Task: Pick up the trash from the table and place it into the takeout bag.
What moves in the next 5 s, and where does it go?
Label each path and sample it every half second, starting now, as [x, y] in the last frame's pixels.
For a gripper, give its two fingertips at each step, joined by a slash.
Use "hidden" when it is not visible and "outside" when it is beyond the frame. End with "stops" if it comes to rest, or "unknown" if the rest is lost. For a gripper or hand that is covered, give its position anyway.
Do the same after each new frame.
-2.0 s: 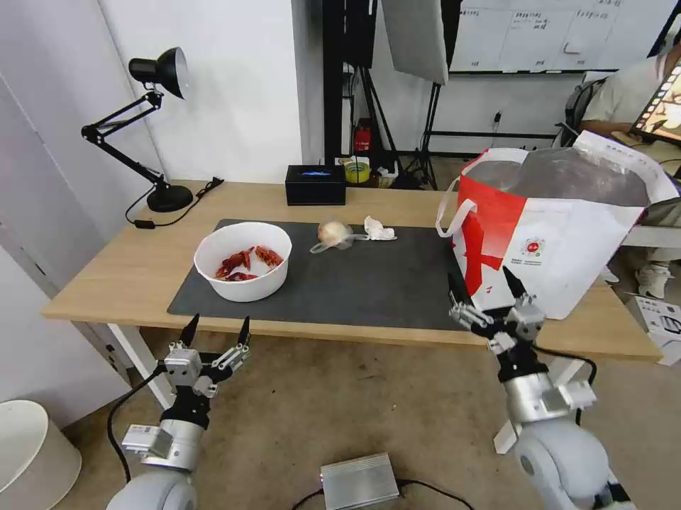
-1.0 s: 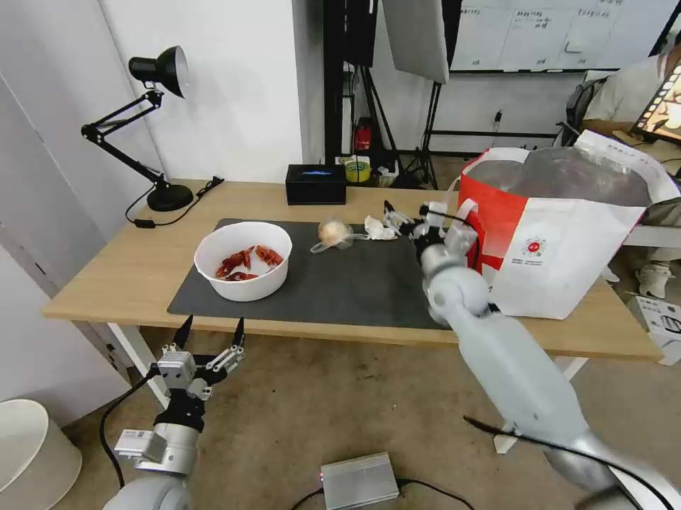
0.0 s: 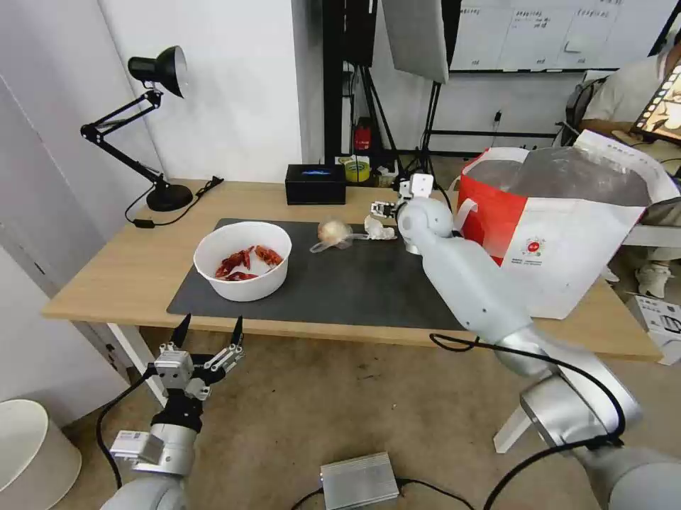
crumpled white tissue: [378, 228] [378, 228] [378, 228] [379, 228] [383, 228] [382, 221] [372, 198] [372, 172] [419, 147] [488, 129] [560, 140]
robot's right gripper: [413, 209]/[377, 206] [409, 211]/[374, 210] [408, 216]/[374, 216] [407, 225]/[377, 225] [397, 230]/[384, 230] [391, 224]/[391, 224] [376, 203]/[376, 203] [369, 173]/[368, 173] [393, 154]/[393, 154] [496, 128]/[495, 128] [577, 143]/[577, 143]

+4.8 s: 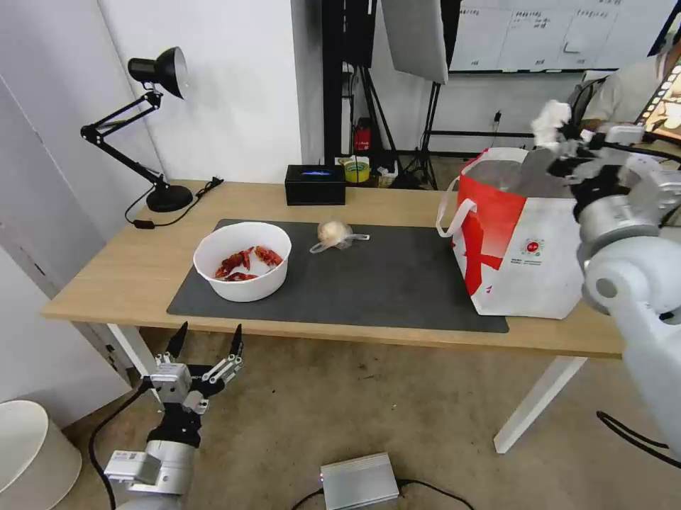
crumpled white tissue: [550, 124] [576, 164] hidden hidden hidden hidden hidden hidden hidden hidden hidden
robot's right gripper: [558, 123]/[558, 123] [584, 166]/[584, 166] [609, 170]/[581, 158] [587, 151]/[533, 140] [533, 181]/[476, 181] [516, 264]/[458, 268] [492, 302]/[440, 311] [492, 310]/[440, 316] [499, 301]/[445, 304] [488, 269]/[436, 272] [455, 230]/[409, 232]

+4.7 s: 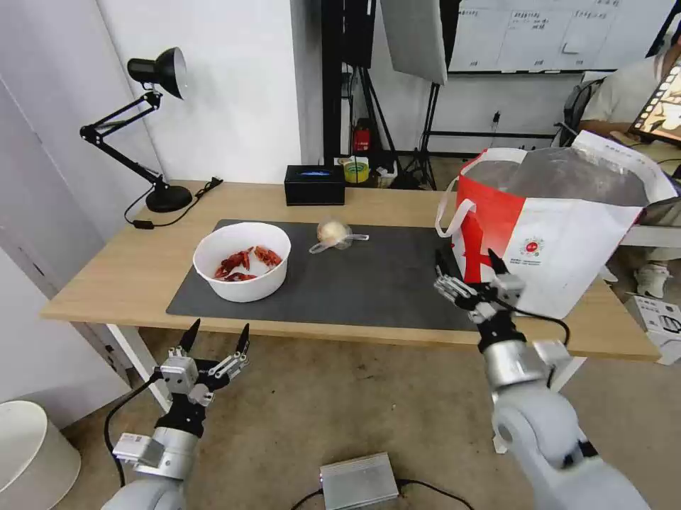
bun in clear plastic bag: [336, 235] [336, 235] [336, 235] [336, 235] [335, 235] [333, 235] [336, 233] [341, 228] [349, 214] [363, 192] [389, 162]
robot's left gripper: [197, 322]/[248, 326] [189, 328]/[241, 330] [185, 328]/[237, 329] [178, 326]/[231, 328] [177, 328]/[230, 330] [175, 329]/[228, 331] [176, 329]/[229, 331] [175, 329]/[228, 330] [175, 327]/[229, 329] stops
robot's right gripper: [489, 253]/[438, 254] [437, 214]/[393, 215] [399, 181]/[359, 184] [372, 192]/[336, 197] [361, 214]/[327, 222] [355, 227]/[323, 234] [358, 234]/[329, 240] [348, 233]/[338, 235] [345, 225]/[345, 225] [357, 203]/[357, 203] [366, 183]/[366, 184]

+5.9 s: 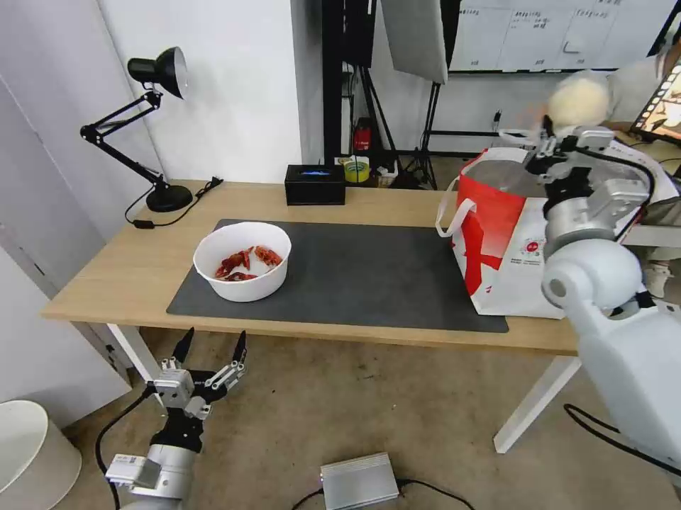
bun in clear plastic bag: [574, 108] [603, 119] hidden hidden hidden hidden hidden hidden hidden hidden hidden
robot's left gripper: [191, 332]/[244, 334] [200, 334]/[252, 336] [197, 334]/[249, 336] [198, 332]/[249, 334] [194, 329]/[246, 331] [194, 329]/[247, 331] [188, 325]/[242, 327] [183, 321]/[236, 323] [171, 320]/[224, 318] [167, 316]/[221, 316] [182, 304]/[232, 306]
robot's right gripper: [545, 118]/[545, 118] [585, 128]/[584, 128] [564, 167]/[564, 167] [566, 176]/[547, 165] [591, 171]/[549, 144] [569, 135]/[518, 121] [511, 178]/[456, 185] [501, 232]/[448, 242] [518, 287]/[465, 292] [507, 303]/[453, 305] [505, 307]/[451, 310]

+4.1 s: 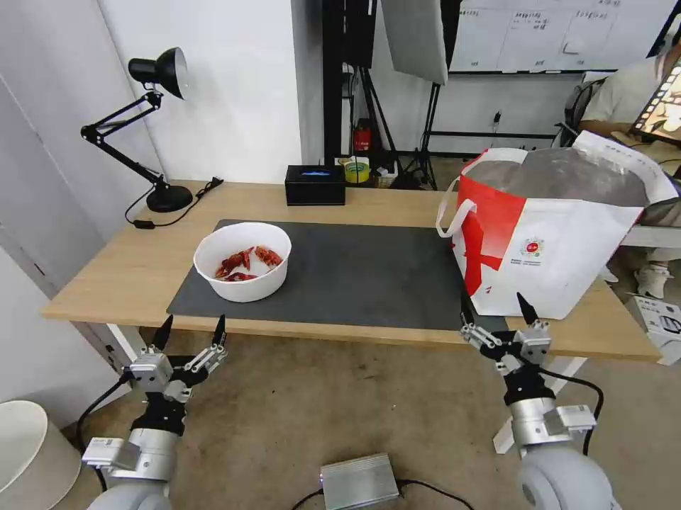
white bowl of crayfish: [243, 261] [243, 261] [243, 261] [243, 261] [243, 261] [243, 261] [245, 259] [256, 260] [269, 263] [283, 266] [305, 250]
robot's left gripper: [170, 320]/[224, 318] [173, 315]/[225, 315] [183, 300]/[231, 302] [187, 283]/[224, 275] [191, 274]/[226, 263] [191, 280]/[225, 269] [204, 275]/[224, 268] [215, 272]/[218, 272] [221, 270]/[221, 270] [237, 261]/[238, 261] [255, 250]/[255, 250]
robot's right gripper: [518, 294]/[464, 297] [505, 307]/[451, 310] stops

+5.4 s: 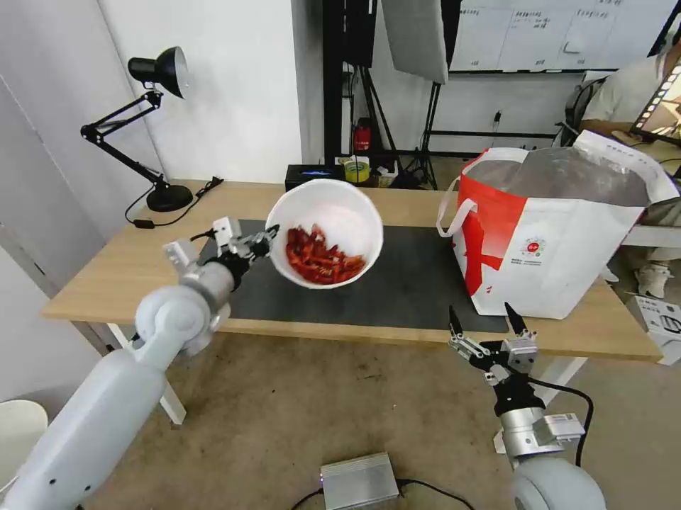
white bowl of crayfish: [325, 234] [360, 210] [389, 195] [426, 169] [454, 150] [491, 131] [521, 123] [547, 124] [556, 125] [566, 127] [574, 127]
robot's left gripper: [276, 227]/[276, 226] [308, 203]/[308, 203] [338, 184]/[338, 184] [369, 158]/[369, 158] [388, 138]/[389, 138] [427, 120]/[427, 120] [459, 108]/[459, 107] [478, 107]/[479, 107] [505, 104]/[505, 104] [515, 94]/[515, 94] [509, 104]/[509, 104]

